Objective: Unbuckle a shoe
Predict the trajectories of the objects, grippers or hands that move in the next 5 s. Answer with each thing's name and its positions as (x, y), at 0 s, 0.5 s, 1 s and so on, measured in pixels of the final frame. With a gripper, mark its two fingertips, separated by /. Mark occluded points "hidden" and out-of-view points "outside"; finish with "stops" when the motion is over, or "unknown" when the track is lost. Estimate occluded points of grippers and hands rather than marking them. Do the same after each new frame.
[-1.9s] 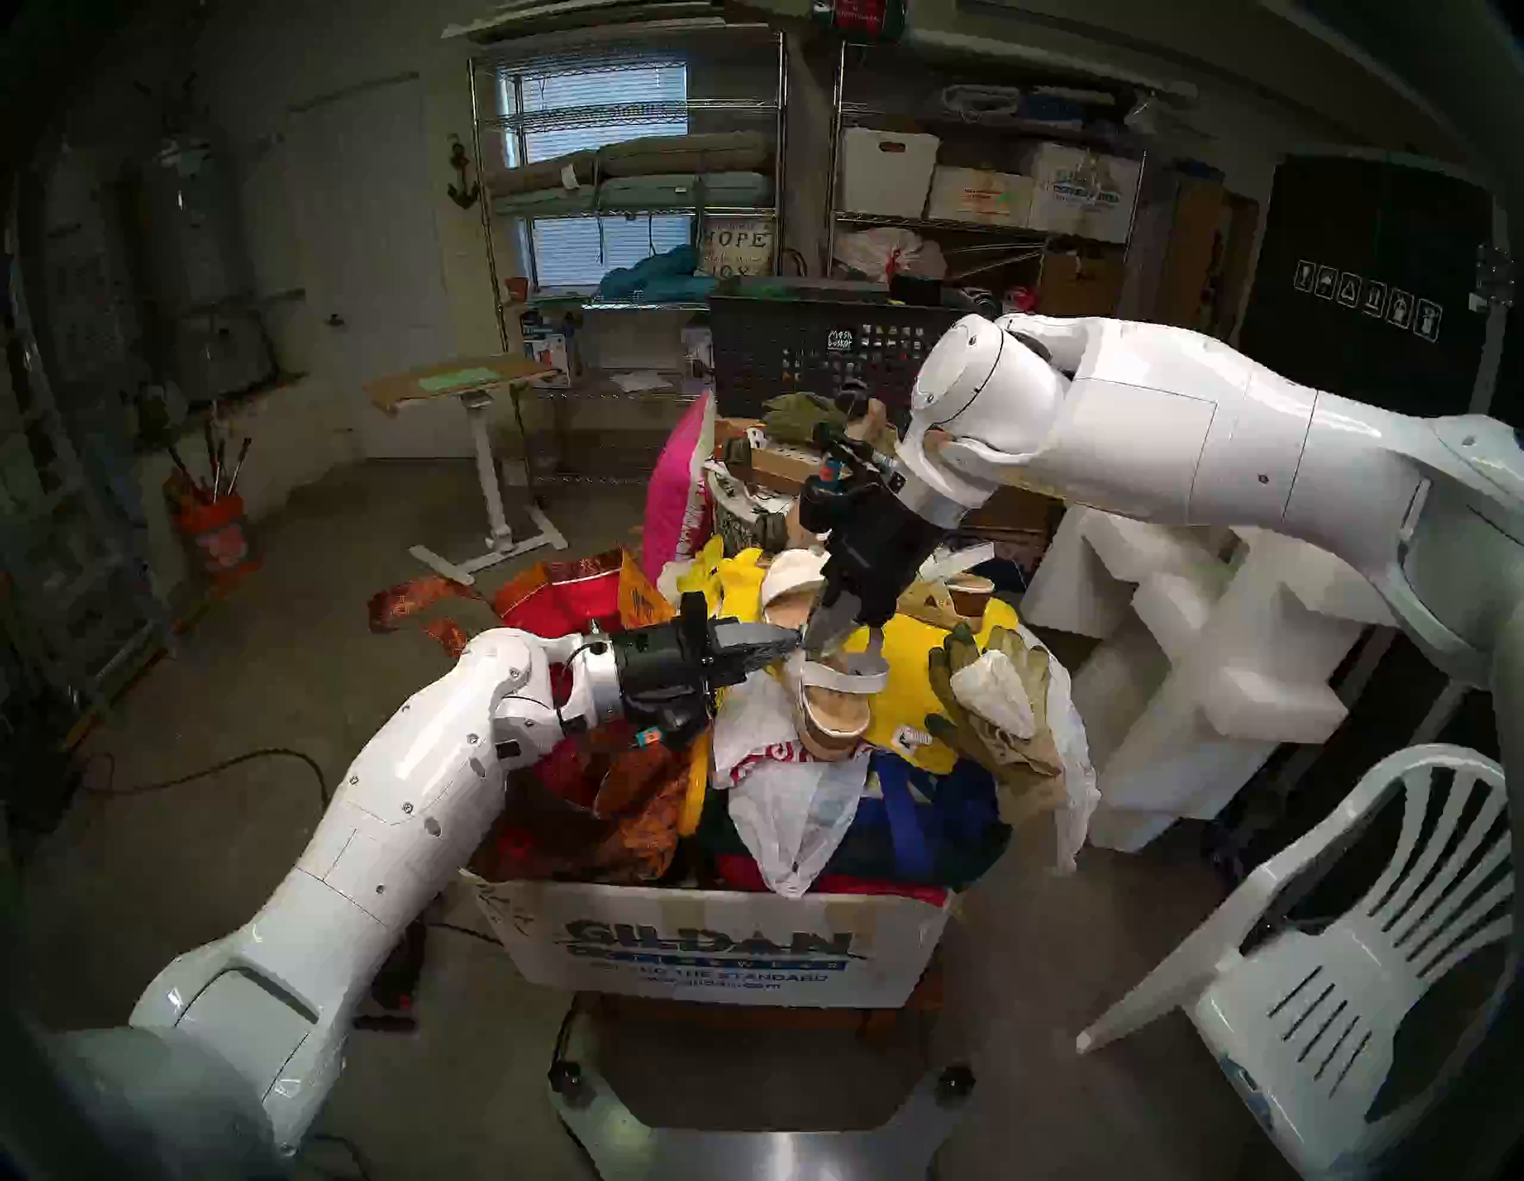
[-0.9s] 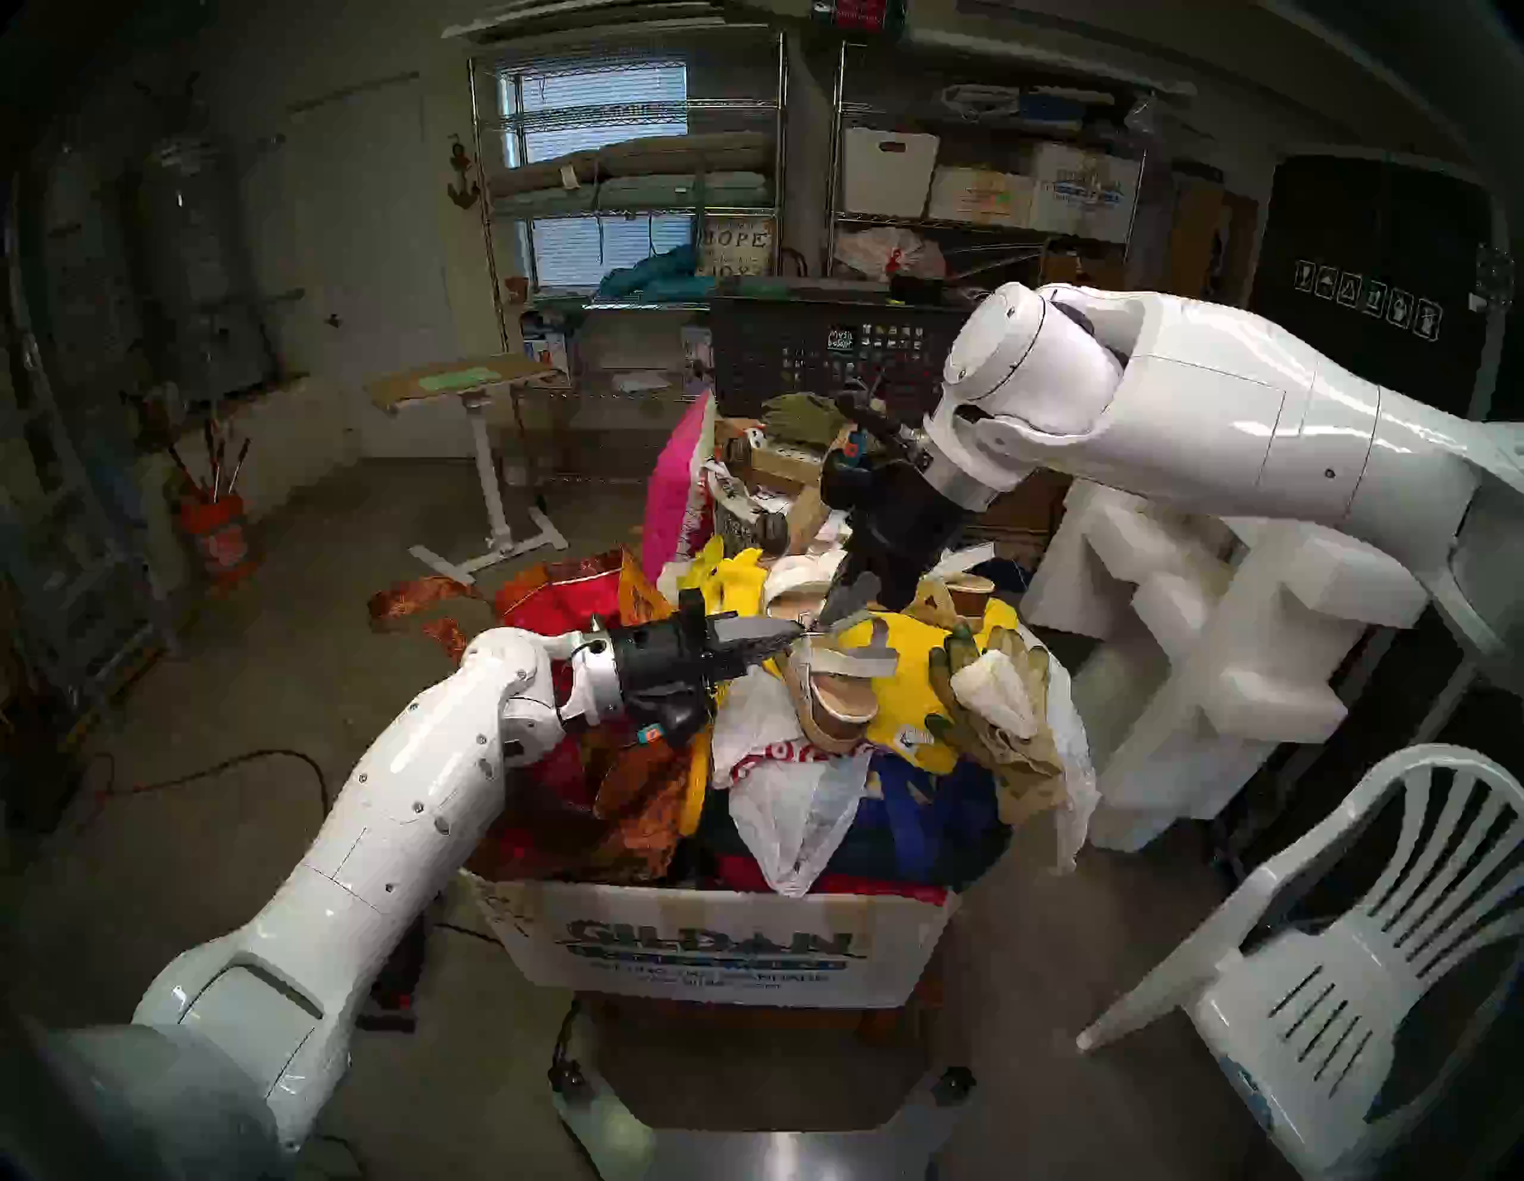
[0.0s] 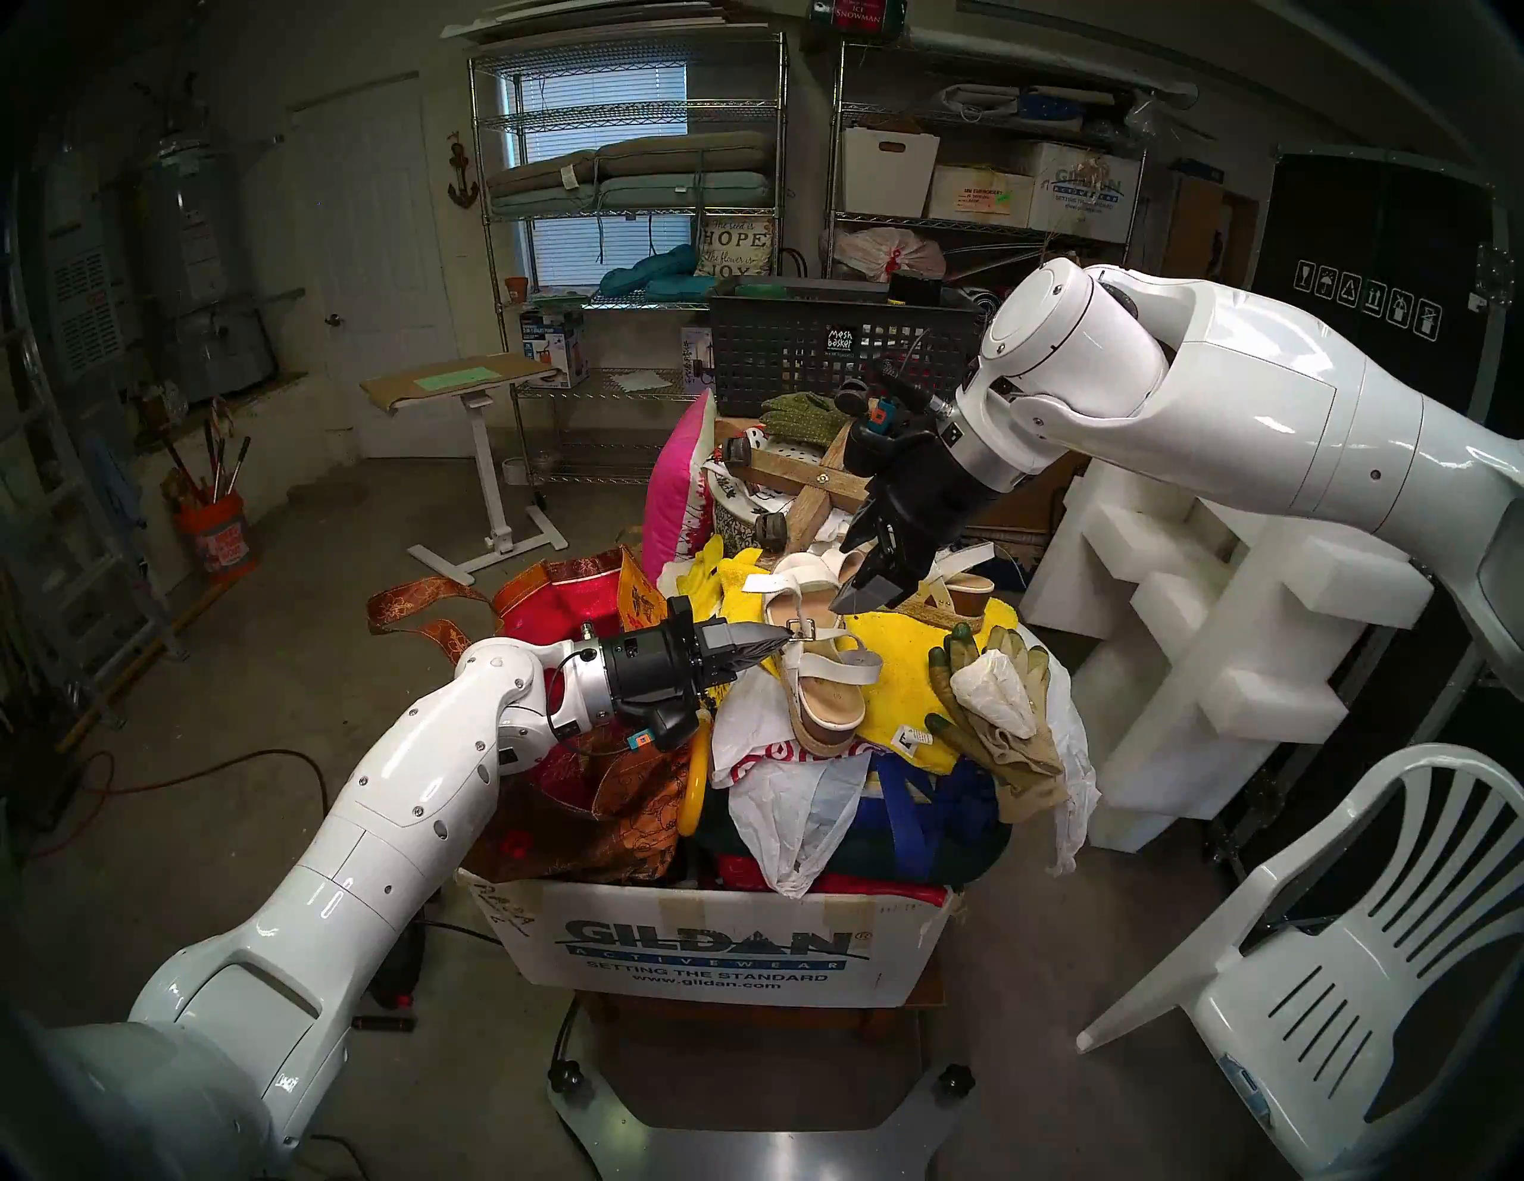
white strappy sandal: (817, 655) (819, 650) (821, 650) (822, 651) (823, 654) (828, 656) (837, 666) stops
robot's right gripper: (841, 568)/(838, 588) (826, 586)/(822, 610) (817, 614)/(815, 636) (819, 627)/(818, 650) (837, 648)/(836, 650) (872, 655)/(872, 658) (899, 656)/(899, 658) (899, 647)/(897, 656) (878, 638)/(877, 643) (862, 614)/(850, 656) (833, 618)/(821, 670)

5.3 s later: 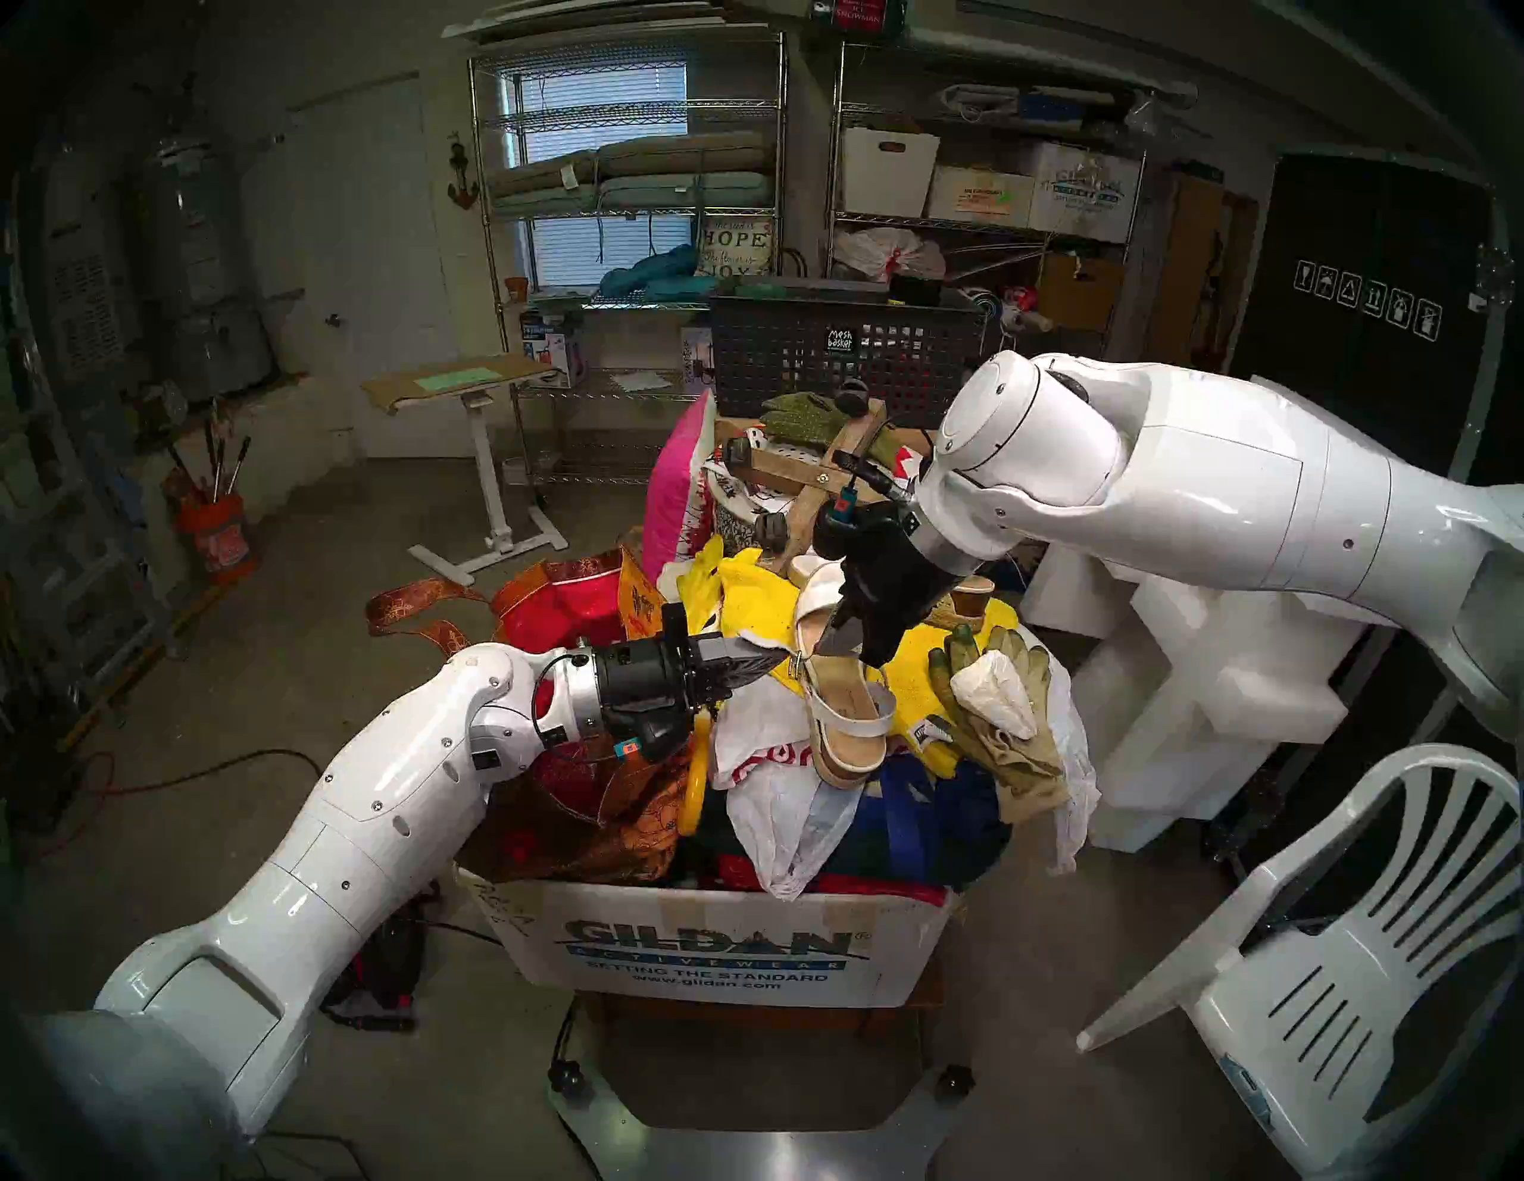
robot's left gripper: (787, 653)/(787, 655) (770, 664)/(769, 677) (773, 666)/(772, 691) (796, 654)/(795, 679) (809, 657)/(808, 681) (816, 655)/(815, 683) (823, 641)/(823, 659) (805, 631)/(805, 642) (789, 663)/(789, 687) (802, 629)/(804, 684) (809, 638)/(811, 668)
robot's right gripper: (823, 638)/(818, 661) (829, 640)/(829, 643) (827, 632)/(826, 634) (813, 640)/(813, 642) (824, 639)/(823, 641) (827, 637)/(826, 639) (823, 632)/(823, 634) (828, 630)/(828, 633) (833, 626)/(833, 628) (825, 631)/(824, 633) (821, 635)/(821, 637)

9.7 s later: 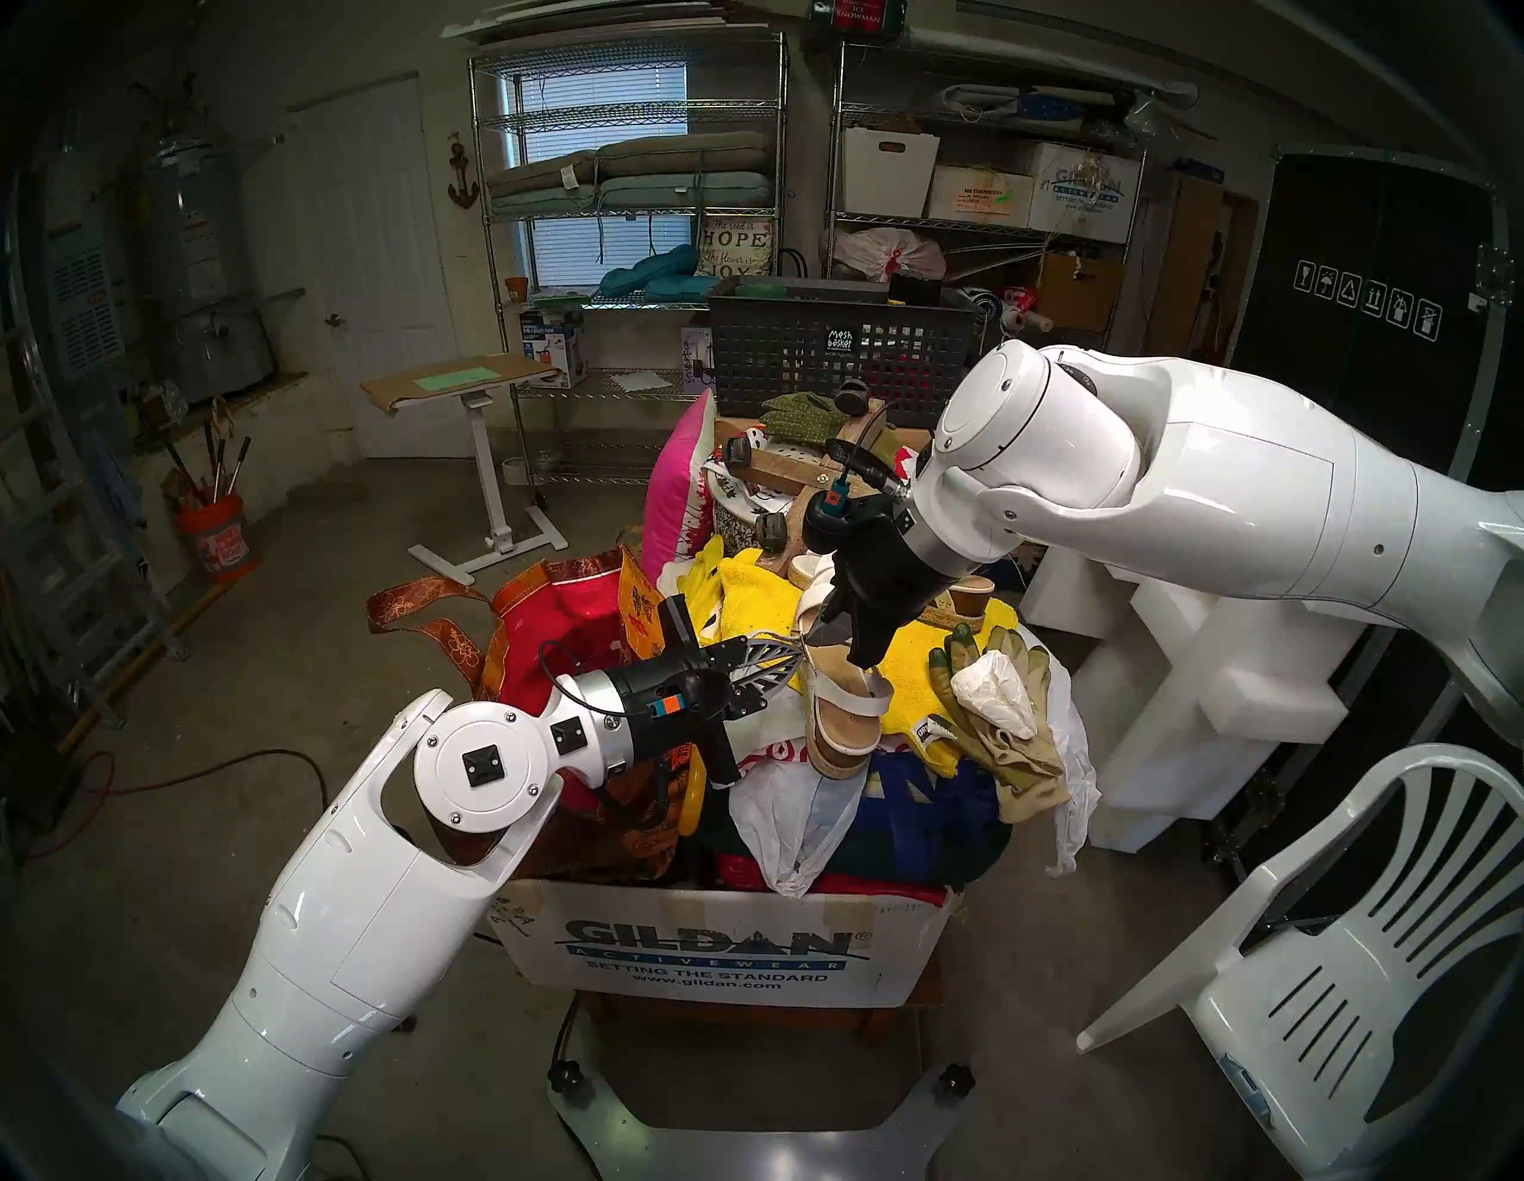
robot's left gripper: (800, 645)/(806, 661) (801, 644)/(806, 660) (788, 608)/(817, 694) (772, 616)/(806, 678) (799, 651)/(814, 669) (801, 639)/(818, 657) (796, 631)/(814, 650) (795, 634)/(812, 653) (796, 618)/(801, 622) (780, 603)/(782, 605) (779, 598)/(781, 600)
robot's right gripper: (811, 637)/(811, 640) (816, 631)/(816, 634) (820, 624)/(819, 626) (824, 620)/(823, 623) (825, 625)/(824, 628) (823, 628)/(823, 630) (822, 628)/(821, 631) (818, 632)/(817, 634) (817, 630)/(816, 632) (829, 646)/(829, 648) (866, 653)/(866, 655)

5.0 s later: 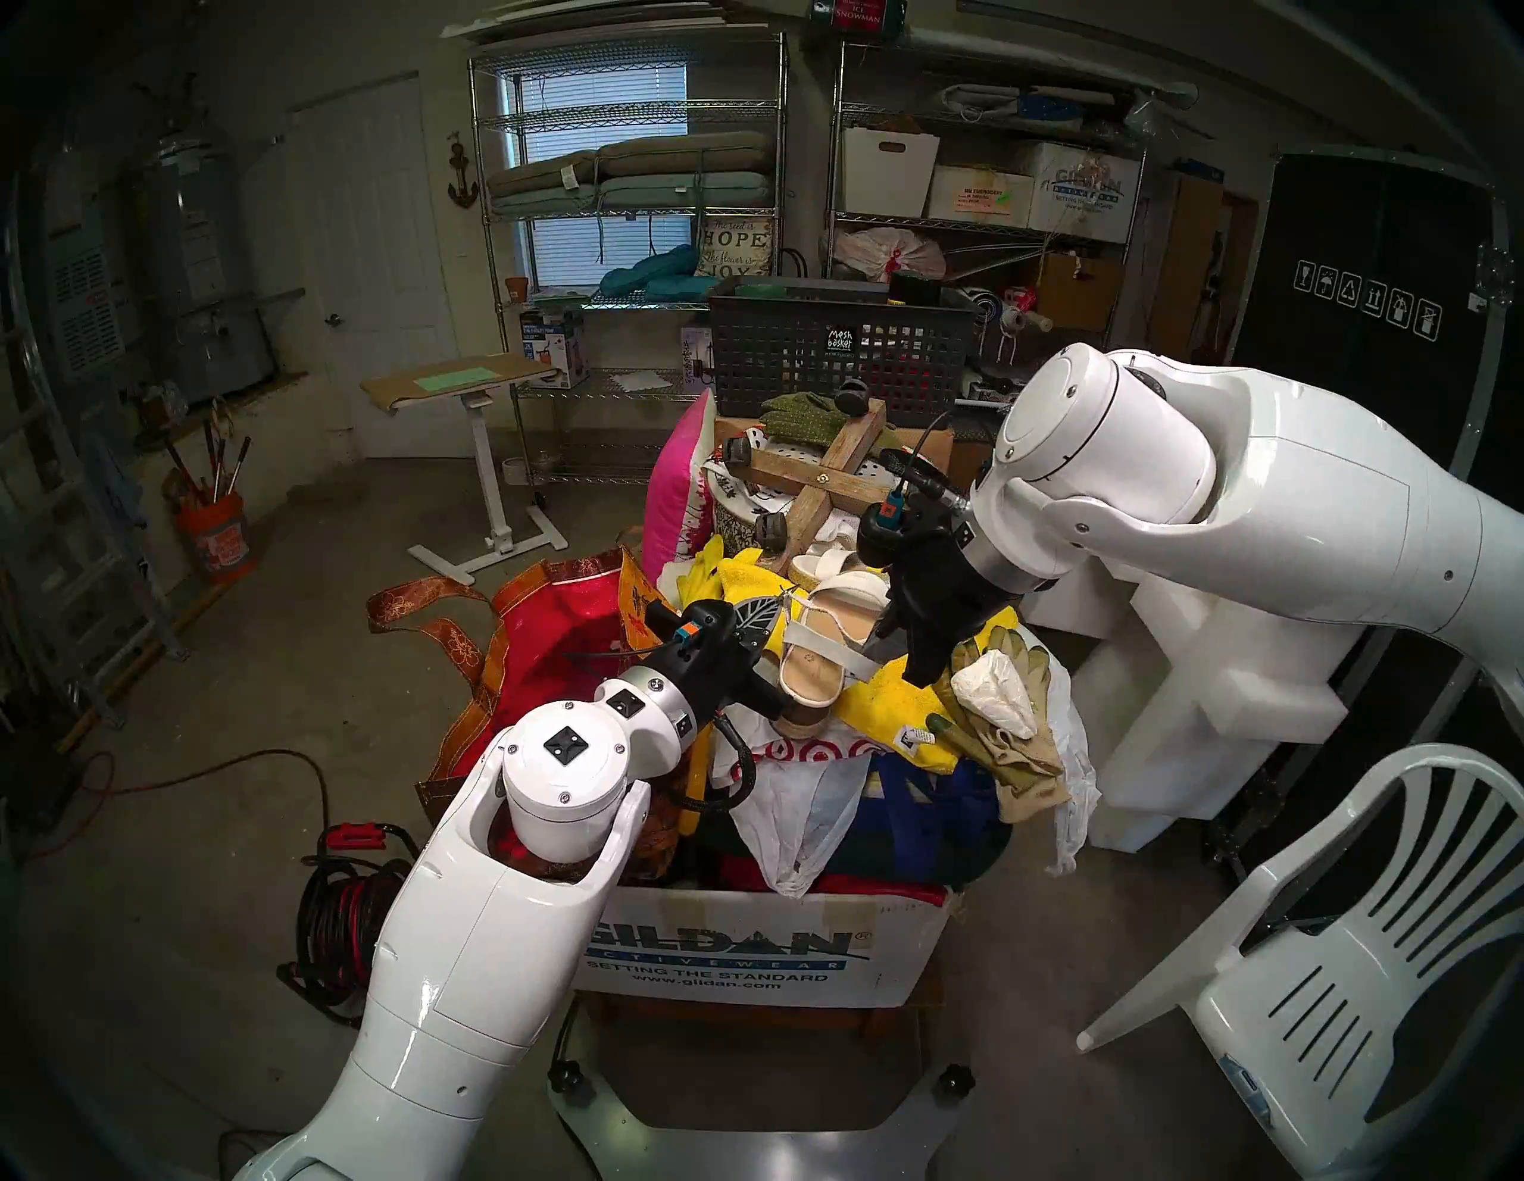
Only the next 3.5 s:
robot's left gripper: (779, 598)/(781, 600) (796, 609)/(798, 611) (788, 600)/(790, 601) (737, 562)/(802, 612) (696, 484)/(766, 532) (715, 437)/(786, 487) (716, 433)/(785, 485) unknown
robot's right gripper: (866, 653)/(866, 655) (901, 610)/(900, 612) (902, 604)/(895, 619) (902, 569)/(873, 623) (897, 495)/(858, 559) (926, 451)/(881, 515) (936, 449)/(887, 511) unknown

